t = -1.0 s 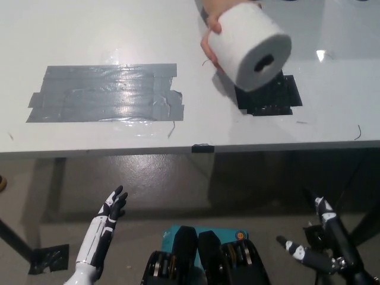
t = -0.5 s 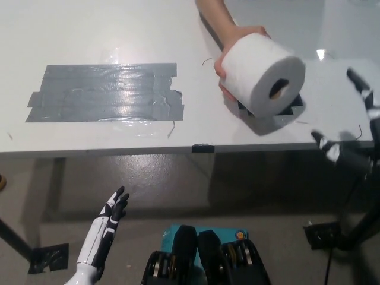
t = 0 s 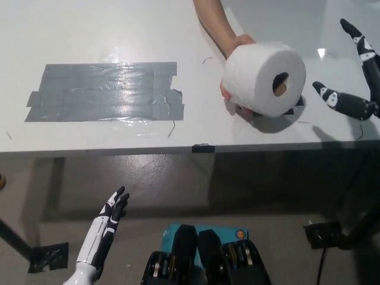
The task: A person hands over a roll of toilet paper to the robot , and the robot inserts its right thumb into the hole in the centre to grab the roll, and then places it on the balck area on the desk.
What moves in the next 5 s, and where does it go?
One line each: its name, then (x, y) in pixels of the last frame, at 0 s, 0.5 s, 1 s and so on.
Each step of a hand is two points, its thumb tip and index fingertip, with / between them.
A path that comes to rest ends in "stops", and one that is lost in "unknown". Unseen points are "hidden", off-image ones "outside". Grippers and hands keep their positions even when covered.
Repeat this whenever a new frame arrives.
white toilet paper roll: (264, 79) (261, 84) (262, 86) (260, 88) (260, 87) (258, 83) (251, 74) (252, 64) (271, 9) (278, 18) (278, 46)
left robot hand: (125, 201)/(123, 187) (127, 198)/(125, 183) (128, 198)/(126, 183) (128, 196)/(126, 182) (129, 194)/(127, 180) (130, 193)/(128, 179) (131, 190)/(130, 175) (132, 183)/(130, 169) (132, 183)/(130, 168) stops
right robot hand: (313, 84)/(341, 20) (298, 84)/(317, 22) (281, 93)/(295, 30) (277, 94)/(286, 30) (268, 93)/(275, 31) (261, 88)/(260, 39) (254, 76)/(250, 40) (254, 69)/(265, 17) (286, 12)/(300, 0) (286, 20)/(294, 0) (282, 49)/(288, 18)
human hand: (228, 97)/(248, 114) (228, 107)/(243, 112) (230, 110)/(244, 115) (228, 113)/(243, 116) (229, 113)/(243, 115) (229, 113)/(244, 113) (225, 107)/(241, 108) (220, 87)/(240, 97) (193, 12)/(208, 5) outside outside

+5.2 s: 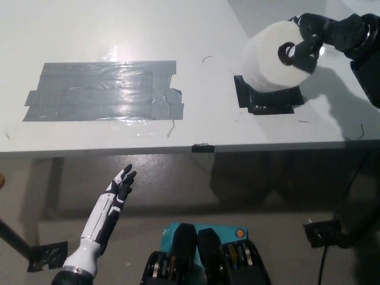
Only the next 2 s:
white toilet paper roll: (278, 57) (276, 68) (274, 72) stops
left robot hand: (132, 179)/(131, 165) (132, 179)/(131, 165) (133, 173)/(132, 159) (133, 172)/(132, 157) (135, 163)/(134, 149)
right robot hand: (281, 60)/(285, 25) (287, 62)/(286, 29) (299, 71)/(294, 44) (287, 26)/(303, 0) outside

